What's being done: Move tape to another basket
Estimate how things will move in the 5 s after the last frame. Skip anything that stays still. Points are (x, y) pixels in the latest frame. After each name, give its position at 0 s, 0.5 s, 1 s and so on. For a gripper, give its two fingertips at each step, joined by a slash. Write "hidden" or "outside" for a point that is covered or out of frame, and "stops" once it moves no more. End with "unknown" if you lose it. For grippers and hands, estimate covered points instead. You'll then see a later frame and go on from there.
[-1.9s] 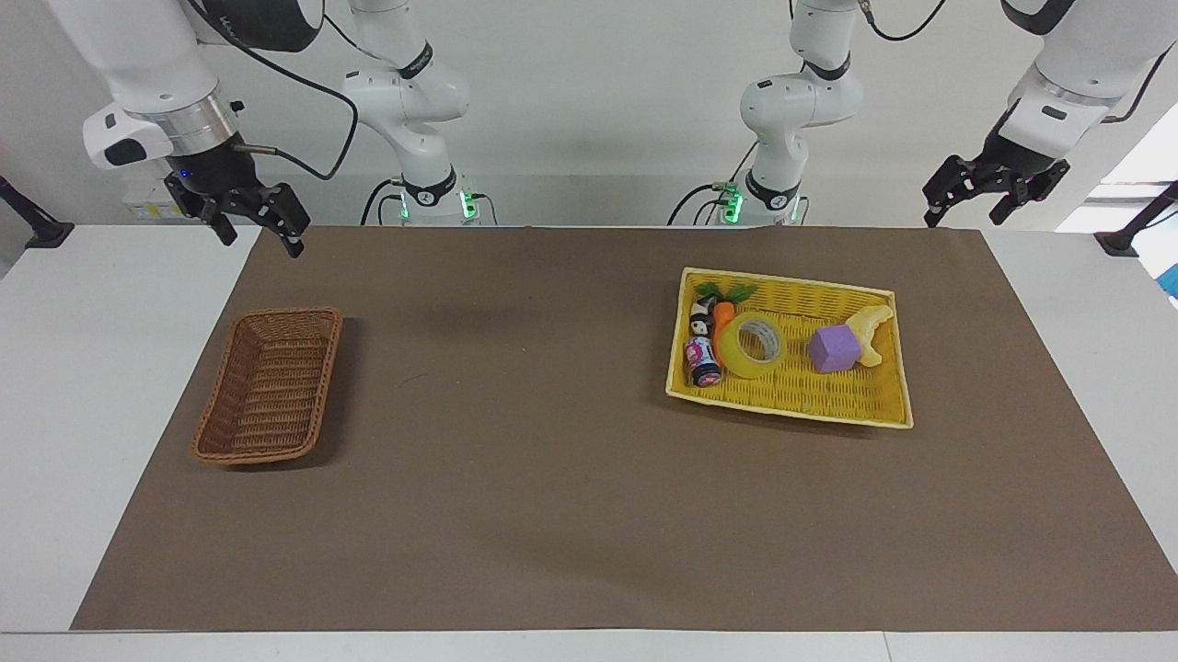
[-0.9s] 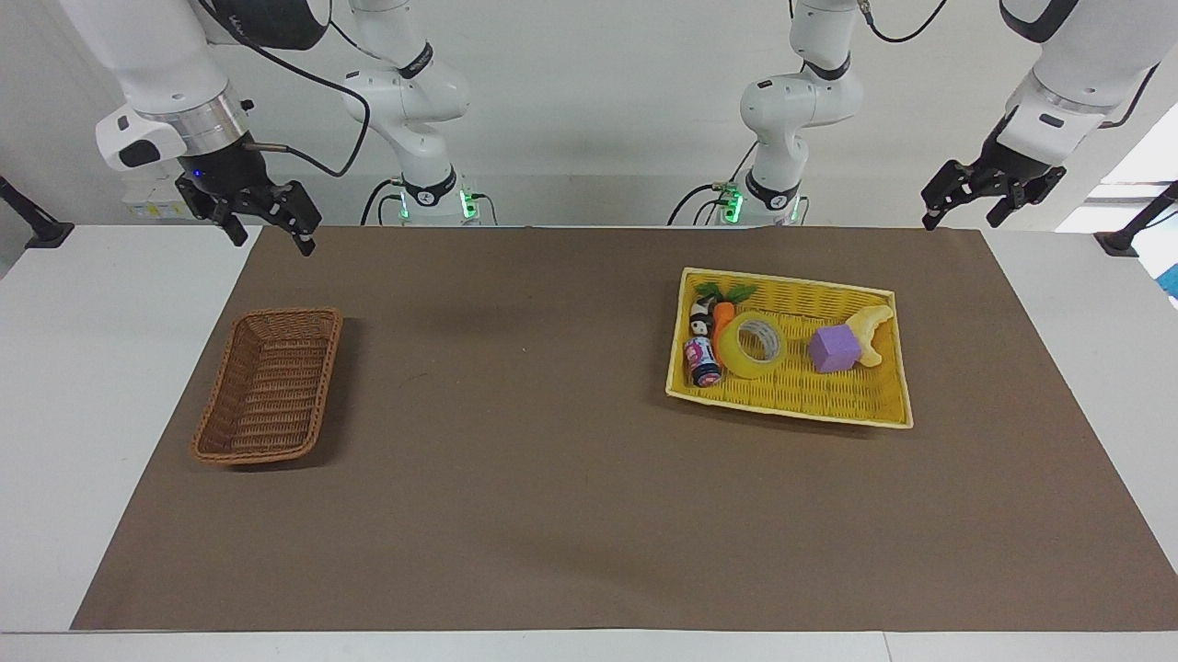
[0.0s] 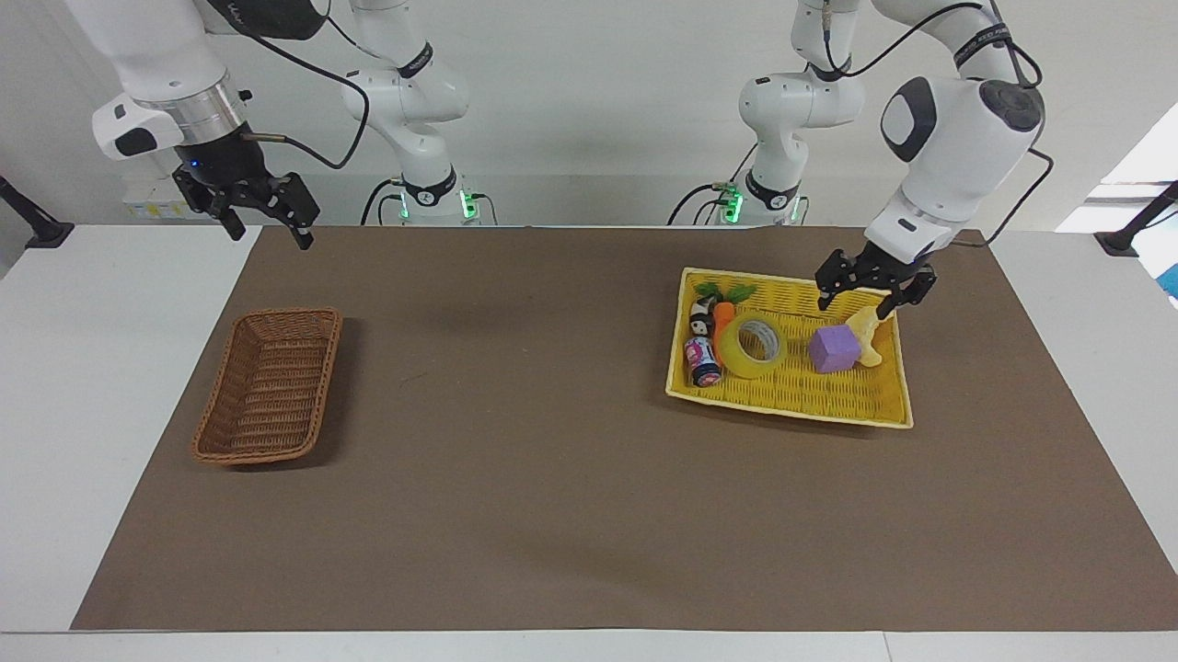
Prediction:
yellow tape roll: (751, 344) (751, 344) (751, 344) (753, 349) (797, 346) (777, 343) (651, 292) (587, 263) (559, 249) (549, 247) (531, 253)
robot's left gripper: (827, 307)/(881, 314) (777, 333)/(827, 342) (752, 352)/(785, 357) (773, 358)/(784, 359) (818, 350)/(830, 350) (767, 341)/(779, 340) (651, 299)/(661, 299) (588, 270)/(598, 273) (566, 261)/(577, 267) (562, 263)/(573, 268) (564, 250)/(598, 266)
robot's right gripper: (241, 236)/(304, 245) (251, 237)/(314, 245) (253, 234)/(315, 242) (252, 235)/(315, 243) (259, 236)/(322, 243) (366, 235)/(426, 224) (454, 261)/(506, 239) (483, 258)/(533, 235) (499, 253)/(549, 230) (516, 247)/(546, 233) (500, 257)/(528, 245)

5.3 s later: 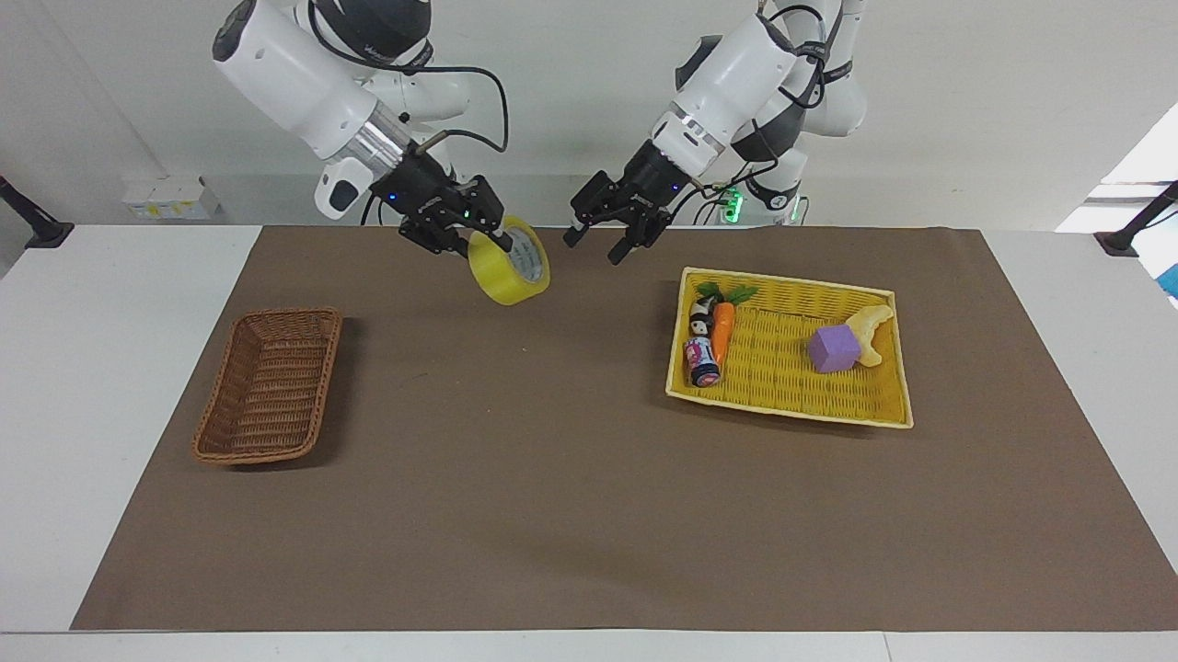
yellow tape roll: (508, 261) (338, 333) (249, 368) (224, 388) (232, 398) (250, 400) (268, 391) (285, 369) stops
robot's left gripper: (585, 253)/(624, 266) (718, 312)/(754, 308) (828, 307)/(879, 299) (868, 286)/(923, 278) (889, 271)/(945, 267) (904, 249)/(960, 246) (914, 240)/(973, 234) stops
robot's right gripper: (450, 269)/(478, 257) (312, 336)/(342, 327) (217, 361)/(254, 352) (190, 378)/(230, 369) (217, 390)/(254, 380) (237, 394)/(271, 384) (245, 384)/(287, 371) (258, 356)/(319, 346) (291, 333)/(350, 337) (286, 289)/(347, 298) (248, 237)/(310, 248)

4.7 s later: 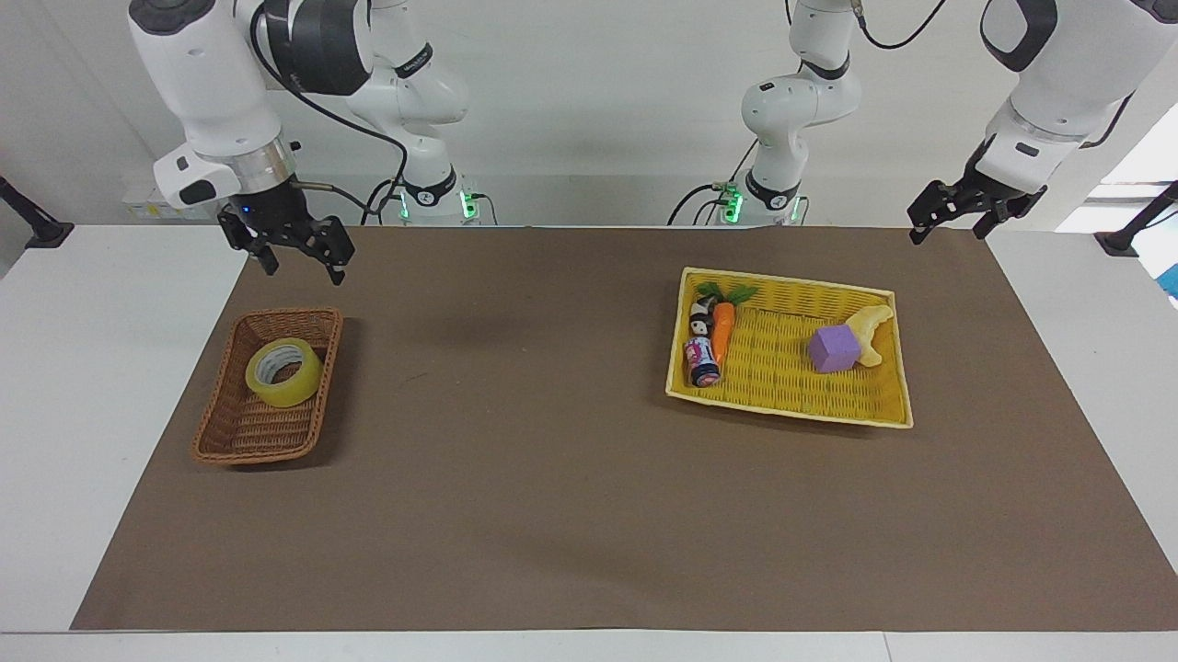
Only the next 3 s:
robot's right gripper: (267, 259)/(330, 269) (247, 228)/(306, 239) (252, 223)/(311, 233) (255, 222)/(315, 232) (254, 204)/(316, 213) stops

